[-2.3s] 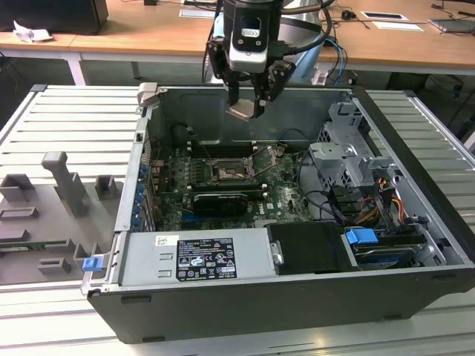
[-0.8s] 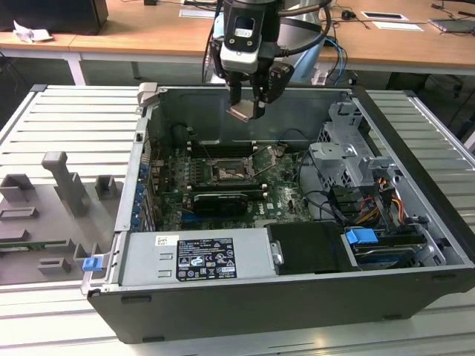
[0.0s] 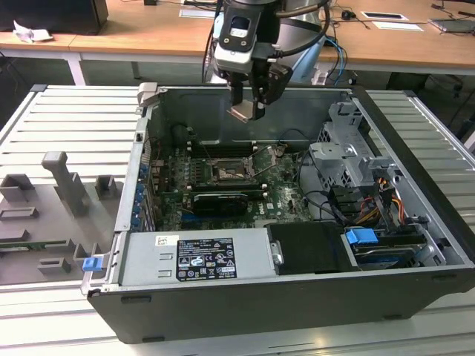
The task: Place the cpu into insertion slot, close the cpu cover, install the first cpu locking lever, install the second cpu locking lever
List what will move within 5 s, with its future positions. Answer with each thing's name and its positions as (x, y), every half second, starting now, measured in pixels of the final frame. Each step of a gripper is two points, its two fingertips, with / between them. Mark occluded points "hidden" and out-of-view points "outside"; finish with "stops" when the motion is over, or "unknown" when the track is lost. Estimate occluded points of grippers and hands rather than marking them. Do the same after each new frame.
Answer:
silver cpu chip: (245, 111) (245, 112) (246, 113) (246, 114) (247, 114) (247, 116) (248, 117) (248, 118) stops
gripper: (256, 121)/(238, 109) (256, 122)/(239, 109) (256, 122)/(239, 109) (256, 124)/(241, 110) (255, 126)/(243, 111) (254, 128)/(244, 112) (254, 129)/(245, 113) (254, 130)/(246, 114) (253, 131)/(247, 115) stops

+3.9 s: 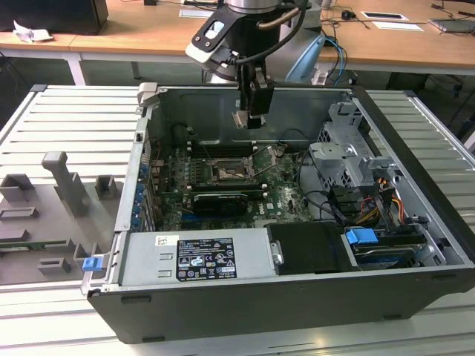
silver cpu chip: (249, 119) (249, 120) (249, 121) (249, 122) (249, 123) (249, 124) (249, 124) (249, 126) (249, 126) (248, 128) (247, 131)
gripper: (253, 131)/(247, 115) (252, 132)/(247, 116) (252, 133)/(248, 117) (251, 134)/(249, 118) (250, 135)/(250, 119) (250, 135)/(250, 119) (249, 136)/(251, 120) (248, 137)/(252, 121) (247, 138)/(252, 122) (247, 139)/(253, 123) (245, 143)/(250, 127)

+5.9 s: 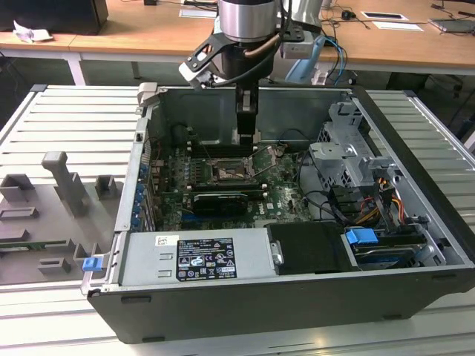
silver cpu chip: (246, 136) (245, 140) (245, 143) (245, 145) (243, 149) (242, 152) (241, 154) (240, 156) (240, 157) (239, 159) (237, 161)
gripper: (246, 149)/(247, 133) (246, 152)/(245, 136) (245, 155)/(245, 138) (245, 156)/(245, 140) (244, 160)/(243, 144) (242, 164)/(242, 147) (242, 166)/(240, 150) (242, 168)/(239, 151) (241, 169)/(239, 153) (240, 171)/(237, 155) (237, 172)/(235, 156)

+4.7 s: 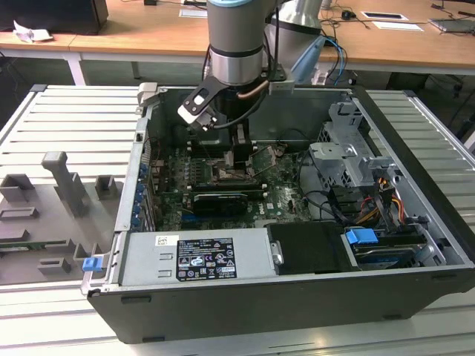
silver cpu chip: (238, 159) (236, 162) (234, 164) (233, 165) (232, 166) (232, 167) stops
gripper: (239, 171)/(236, 155) (236, 173)/(234, 157) (233, 174)/(231, 159) (231, 177)/(230, 161) (232, 178)/(230, 163) (231, 180)/(230, 164) (231, 181)/(230, 166) (231, 182)/(230, 164) (231, 180)/(230, 163) (232, 177)/(230, 160) (232, 174)/(230, 159)

